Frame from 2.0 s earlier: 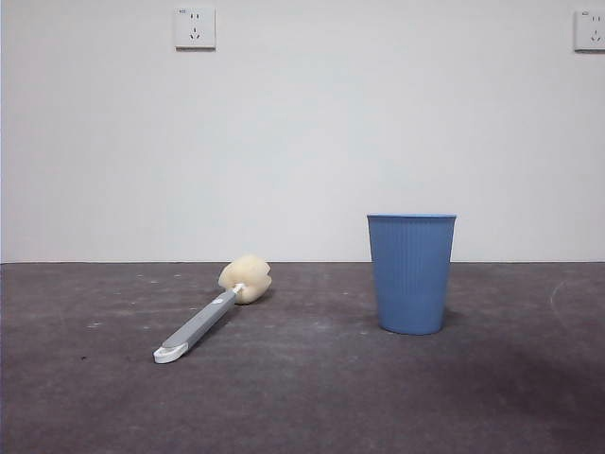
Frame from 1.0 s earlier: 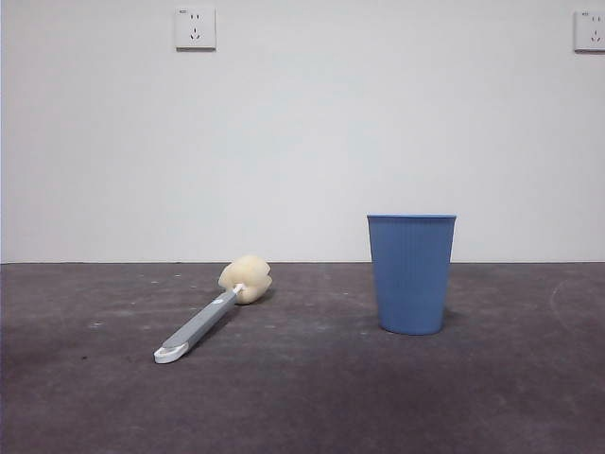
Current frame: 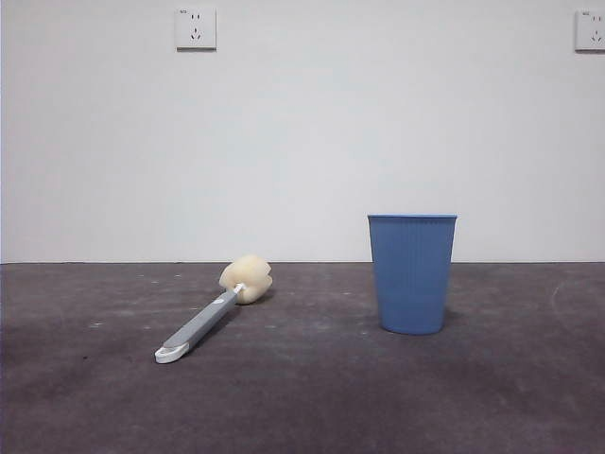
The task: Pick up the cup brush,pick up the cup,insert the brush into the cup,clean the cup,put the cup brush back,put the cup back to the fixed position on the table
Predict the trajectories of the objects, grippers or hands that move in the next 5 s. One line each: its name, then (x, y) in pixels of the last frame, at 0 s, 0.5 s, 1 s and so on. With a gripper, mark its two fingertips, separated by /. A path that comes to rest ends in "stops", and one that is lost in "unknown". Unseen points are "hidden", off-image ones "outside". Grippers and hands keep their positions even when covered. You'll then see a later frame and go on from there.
sponge cup brush with grey handle: (216, 306) (216, 306) (216, 306) (216, 306) (225, 262) (173, 101) (129, 50) (127, 49) (127, 51) (132, 60) (157, 92)
blue ribbed cup: (411, 272) (411, 272) (411, 272) (411, 272) (411, 272) (411, 272) (411, 272) (411, 272) (410, 266) (417, 240) (491, 176)
left gripper: outside (90, 250)/(177, 240) (142, 311)/(230, 319) (152, 337)/(203, 348) (171, 284)/(192, 298) (99, 116)/(119, 124) (42, 66)/(59, 67) (38, 66)/(55, 66) (33, 68)/(50, 68) (19, 75)/(34, 76) (4, 105)/(10, 107)
right gripper: outside outside outside outside outside (495, 91)/(579, 172) (413, 237)/(508, 261) (388, 270)/(472, 281) (365, 259)/(437, 266) (376, 245)/(437, 245) (466, 212)/(498, 185)

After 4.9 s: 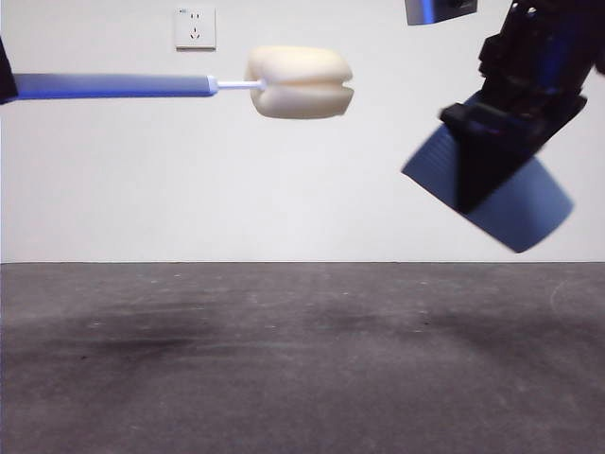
sponge cup brush with grey handle: (149, 86) (209, 136) (254, 177) (248, 204) (192, 193) (273, 202) (192, 164) (117, 139) (169, 216) (195, 298) (197, 305)
blue ribbed cup: (490, 176) (501, 178) (469, 194) (440, 216) (440, 219) (446, 218) (447, 216) (455, 180) (467, 52) (481, 0) (476, 9)
left gripper: (0, 98)/(4, 100) (35, 152)/(51, 153) (90, 179)/(110, 183) (85, 190)/(102, 197) (13, 166)/(18, 172) (128, 189)/(144, 198) (57, 130)/(64, 138) (19, 99)/(23, 106) (105, 210)/(123, 221) (151, 319)/(176, 330) (154, 335)/(194, 340)
right gripper: (462, 211)/(496, 184) (492, 223)/(510, 193) (480, 255)/(468, 215) (460, 283)/(432, 238) (460, 287)/(432, 241) (467, 283)/(438, 240) (460, 281)/(439, 238) (450, 233)/(455, 200) (438, 68)/(494, 58) (441, 0)/(519, 0) (430, 6)/(508, 7)

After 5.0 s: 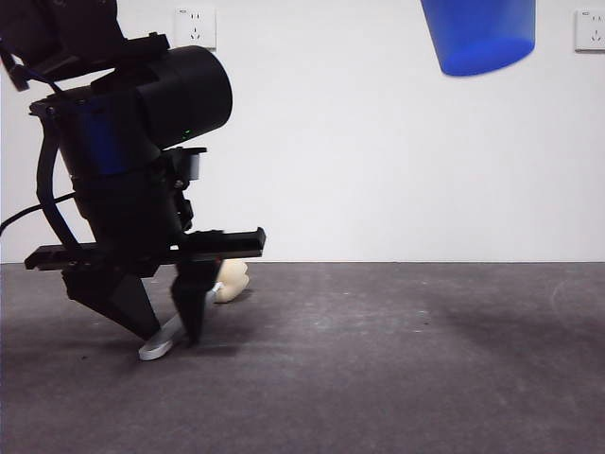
blue ribbed cup: (478, 3) (431, 154) (417, 244) (413, 267) stops
left gripper: (155, 337)/(194, 342) (125, 279)/(204, 282) (102, 129)/(179, 110) (85, 132)/(162, 115) (85, 132)/(161, 115) (101, 141)/(165, 118) (123, 137)/(138, 129) (136, 94)/(148, 92) (144, 68)/(154, 71) outside outside
right gripper: (432, 0)/(510, 0) (386, 158)/(455, 170) (378, 248)/(440, 251) (375, 271)/(439, 272) (382, 287)/(456, 287) (438, 164)/(529, 197) (554, 37)/(586, 78) (566, 52)/(598, 91) (574, 61)/(603, 99) stops

